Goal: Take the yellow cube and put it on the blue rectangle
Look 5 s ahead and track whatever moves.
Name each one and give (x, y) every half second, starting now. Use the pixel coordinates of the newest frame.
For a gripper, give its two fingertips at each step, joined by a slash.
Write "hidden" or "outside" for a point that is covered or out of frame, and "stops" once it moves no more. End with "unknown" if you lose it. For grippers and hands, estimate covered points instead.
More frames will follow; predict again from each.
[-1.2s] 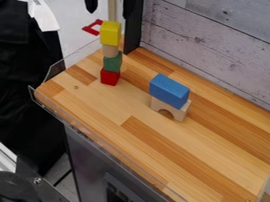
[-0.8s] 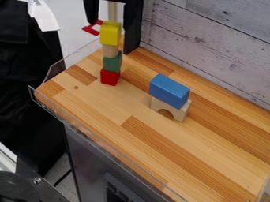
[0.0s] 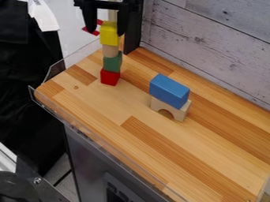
yellow cube: (111, 33) (109, 28) (115, 9) (138, 25) (161, 52) (170, 72) (172, 85) (173, 83) (173, 78) stops
black robot gripper: (92, 32)/(121, 35) (95, 27)/(118, 29) (99, 6)/(123, 9) (121, 22)/(145, 27) (144, 48)/(167, 55) (154, 67)/(176, 76) (156, 81)/(177, 90) (156, 80)/(178, 88) (156, 72)/(180, 81) (145, 59)/(172, 68) (128, 45)/(157, 51)

